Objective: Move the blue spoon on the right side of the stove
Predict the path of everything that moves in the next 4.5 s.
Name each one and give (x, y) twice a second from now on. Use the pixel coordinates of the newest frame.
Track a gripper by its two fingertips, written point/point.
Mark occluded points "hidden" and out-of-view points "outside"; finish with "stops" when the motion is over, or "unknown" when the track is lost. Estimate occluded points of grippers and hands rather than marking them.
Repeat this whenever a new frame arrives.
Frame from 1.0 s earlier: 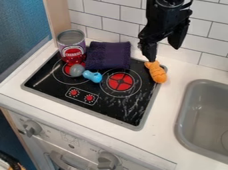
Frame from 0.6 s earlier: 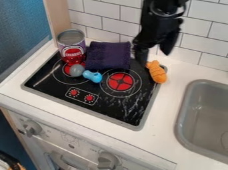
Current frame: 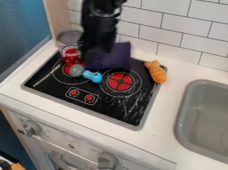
blue-handled spoon with gray bowl: (85, 74) (85, 74) (85, 75) (84, 75) (92, 72) (121, 72) (158, 95) (165, 112) (163, 112) (162, 112)
black robot gripper: (88, 64)/(108, 52) (79, 78)/(96, 65) (84, 86)/(101, 74) (87, 88)/(100, 78) (97, 84)/(106, 74) (126, 84)/(137, 76) (155, 112)/(172, 108) (158, 128)/(176, 128) (153, 125)/(181, 123) (149, 106)/(184, 100)

